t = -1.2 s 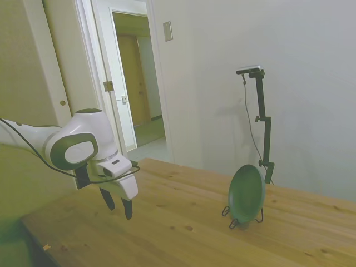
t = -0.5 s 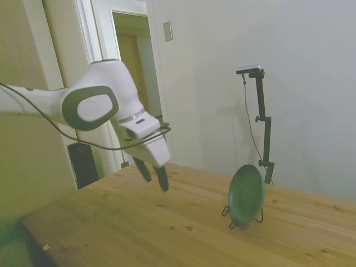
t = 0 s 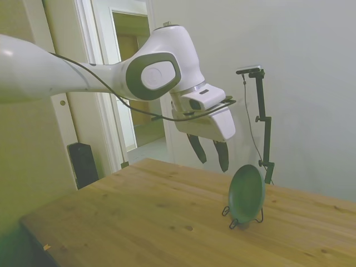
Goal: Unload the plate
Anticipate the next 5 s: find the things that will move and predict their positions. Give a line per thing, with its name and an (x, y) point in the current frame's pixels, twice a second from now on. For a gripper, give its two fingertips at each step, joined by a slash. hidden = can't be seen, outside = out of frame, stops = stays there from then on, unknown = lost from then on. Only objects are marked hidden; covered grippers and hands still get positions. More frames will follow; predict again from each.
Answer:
green plate: (246, 194) (246, 194) (246, 194) (246, 194) (246, 194) (246, 194) (246, 194) (244, 191) (239, 181) (209, 169) (185, 171)
gripper: (226, 168)/(207, 161) (253, 162)/(226, 160) (282, 160)/(254, 162) (276, 165)/(249, 167) (276, 170)/(250, 175) (270, 168)/(247, 174) (268, 170)/(251, 175) (261, 171)/(254, 173) (256, 165)/(256, 165) (219, 149)/(219, 149) (203, 170)/(203, 170)

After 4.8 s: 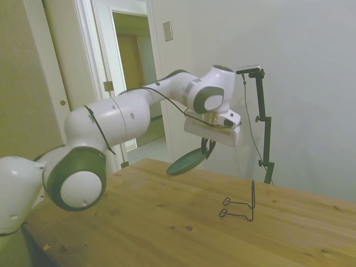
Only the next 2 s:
green plate: (187, 162) (181, 184) (182, 190) stops
gripper: (207, 157)/(207, 157) (200, 184)/(200, 184) (201, 191)/(201, 191) (204, 186)/(202, 185) unknown

